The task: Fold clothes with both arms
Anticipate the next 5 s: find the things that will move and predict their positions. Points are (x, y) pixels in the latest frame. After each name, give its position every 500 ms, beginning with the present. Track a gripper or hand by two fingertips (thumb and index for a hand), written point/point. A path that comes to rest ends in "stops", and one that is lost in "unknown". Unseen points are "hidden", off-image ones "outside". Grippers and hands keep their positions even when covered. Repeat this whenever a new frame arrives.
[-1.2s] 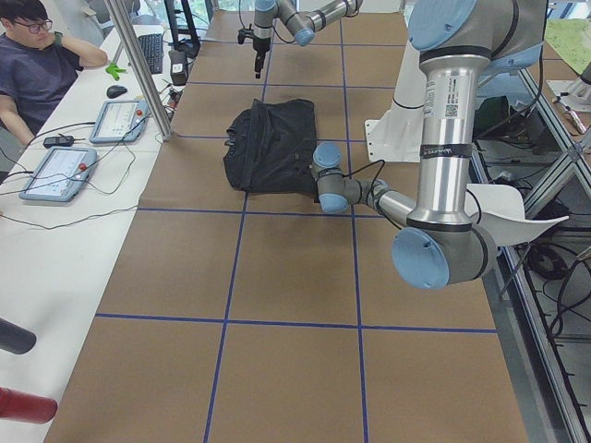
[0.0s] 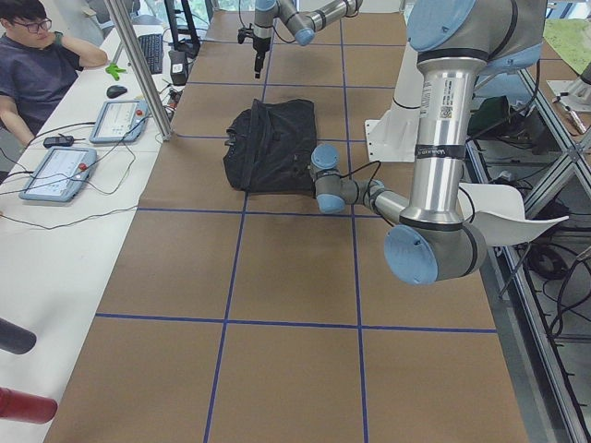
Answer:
black shirt: (272, 148) (267, 148) (262, 149) (257, 149) (244, 156) (230, 163) stops
robot's left gripper: (315, 193)/(315, 183) (310, 189)/(310, 188) (292, 191)/(292, 191) (243, 190)/(244, 190) (193, 199)/(193, 199) (169, 201)/(171, 200) (165, 201)/(179, 187) (176, 206)/(191, 188) (178, 207)/(193, 189) stops
robot's right gripper: (258, 78)/(261, 68) (258, 78)/(261, 68) (258, 78)/(261, 68) (258, 78)/(261, 68) (258, 78)/(261, 68) (258, 79)/(261, 69) (254, 87)/(258, 77) (247, 103)/(253, 93) (252, 120)/(262, 112) (261, 130)/(270, 121) (264, 133)/(272, 124)

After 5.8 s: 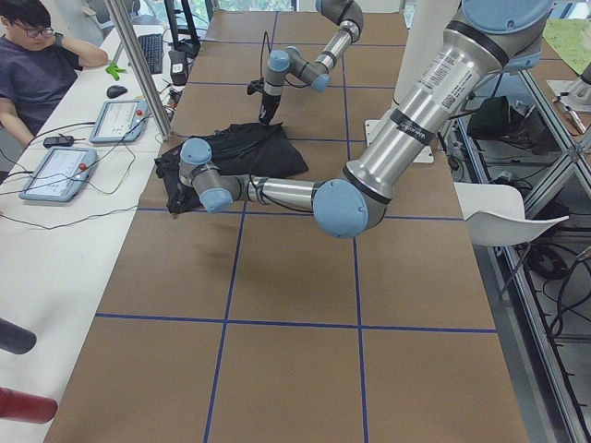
black shirt: (231, 162) (246, 156) (265, 150) (267, 151) (270, 151) (271, 151) (271, 151) (271, 151) (271, 151) (275, 149) (281, 147)
robot's right gripper: (265, 129)/(266, 128) (280, 125)/(281, 124) (313, 121)/(313, 121) (318, 122)/(318, 121) (308, 119)/(310, 109) (313, 134)/(309, 121) (321, 138)/(317, 129) (318, 134)/(316, 131) (318, 132)/(318, 132) (325, 118)/(325, 118) (330, 117)/(330, 115)

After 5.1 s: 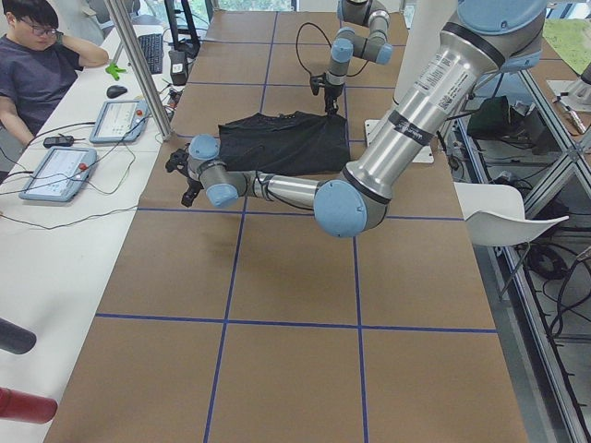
robot's left gripper: (190, 204)/(203, 186) (197, 197)/(209, 178) (236, 184)/(241, 163) (290, 171)/(290, 149) (332, 170)/(327, 148) (340, 174)/(331, 154) (341, 173)/(333, 153) (350, 173)/(343, 153) stops
robot's right gripper: (329, 117)/(328, 113) (314, 111)/(314, 98) (307, 108)/(313, 98) (306, 104)/(316, 98) stops

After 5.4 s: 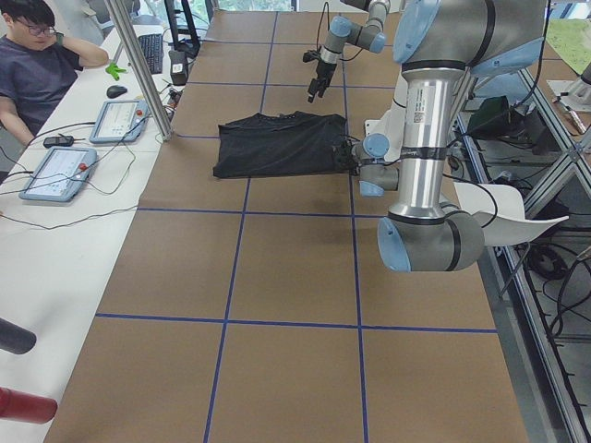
robot's left gripper: (347, 169)/(342, 153) (344, 163)/(342, 157) (343, 159)/(343, 158) (343, 158)/(343, 157) (343, 158)/(343, 157) (343, 157)/(343, 157) (343, 157)/(343, 156) (343, 157)/(343, 156) (344, 156)/(343, 155) (354, 148)/(353, 147) (365, 128)/(365, 127)
robot's right gripper: (310, 102)/(319, 97) (312, 103)/(321, 98) (322, 113)/(330, 107) (325, 119)/(332, 112) (324, 122)/(330, 116) (323, 122)/(329, 116) (323, 123)/(328, 117) (324, 122)/(326, 119) (325, 120)/(326, 119) (335, 113)/(335, 112) (354, 92)/(354, 92)

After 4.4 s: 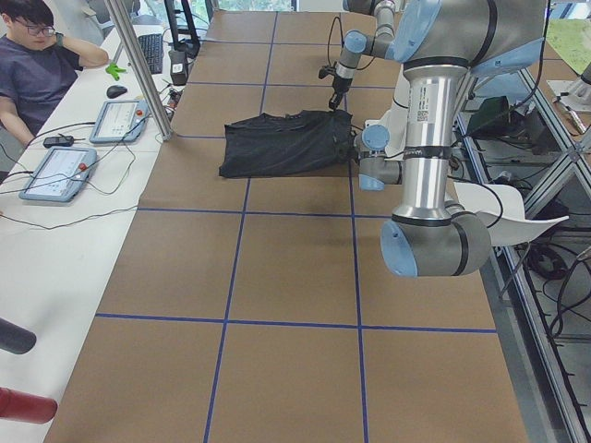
black shirt: (287, 144) (290, 142) (293, 140) (296, 139) (292, 138) (287, 138) (282, 138) (277, 138) (275, 138) stops
human hand on the right: (42, 39)/(34, 37) (42, 39)/(33, 35) (41, 39)/(32, 33) (41, 40)/(31, 31) (40, 32)/(32, 23) (39, 24)/(32, 14) (39, 15)/(32, 5) (48, 18)/(41, 8) (55, 14)/(47, 6) (62, 8)/(51, 2) (64, 6)/(53, 0)
robot's left gripper: (351, 150)/(351, 149) (365, 130)/(364, 129) (346, 125)/(346, 125) (319, 125)/(318, 124) (295, 135)/(295, 134) (279, 144)/(279, 143) (270, 153)/(270, 152) (263, 158)/(263, 157) (259, 159)/(259, 158) (255, 163)/(254, 150) (251, 166)/(252, 145)
robot's right gripper: (332, 115)/(332, 114) (354, 95)/(354, 94) (337, 93)/(337, 92) (309, 97)/(309, 96) (291, 99)/(292, 99) (279, 103)/(279, 102) (267, 108)/(267, 107) (260, 112)/(261, 112) (257, 113)/(257, 112) (249, 111)/(255, 106) (264, 117)/(272, 107)

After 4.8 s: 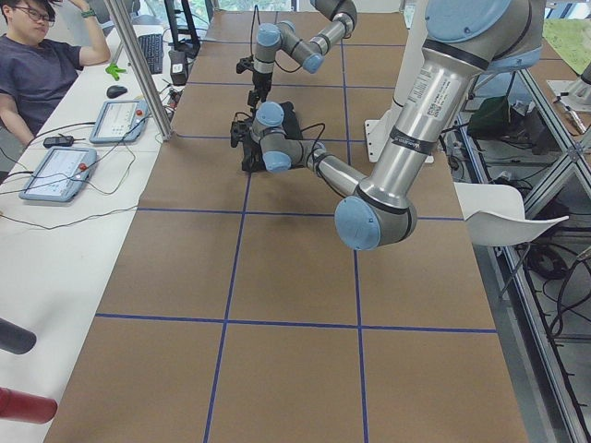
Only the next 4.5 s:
human hand on the right: (66, 5)/(54, 0) (60, 7)/(48, 1) (54, 10)/(43, 3) (55, 14)/(44, 6) (55, 18)/(45, 9) stops
robot's left gripper: (252, 165)/(253, 144) (249, 167)/(251, 146) (249, 167)/(251, 146) (249, 166)/(251, 145) (251, 166)/(254, 144) (255, 166)/(257, 144) (254, 167)/(257, 146) (240, 183)/(248, 163) (223, 219)/(238, 201) (241, 268)/(249, 241)
robot's right gripper: (253, 112)/(263, 103) (289, 127)/(292, 121) (289, 129)/(289, 129) (273, 131)/(273, 131) (249, 126)/(249, 126) (233, 120)/(233, 120) (228, 112)/(228, 112) (243, 92)/(246, 83) (268, 62)/(267, 51) (283, 33)/(282, 24)

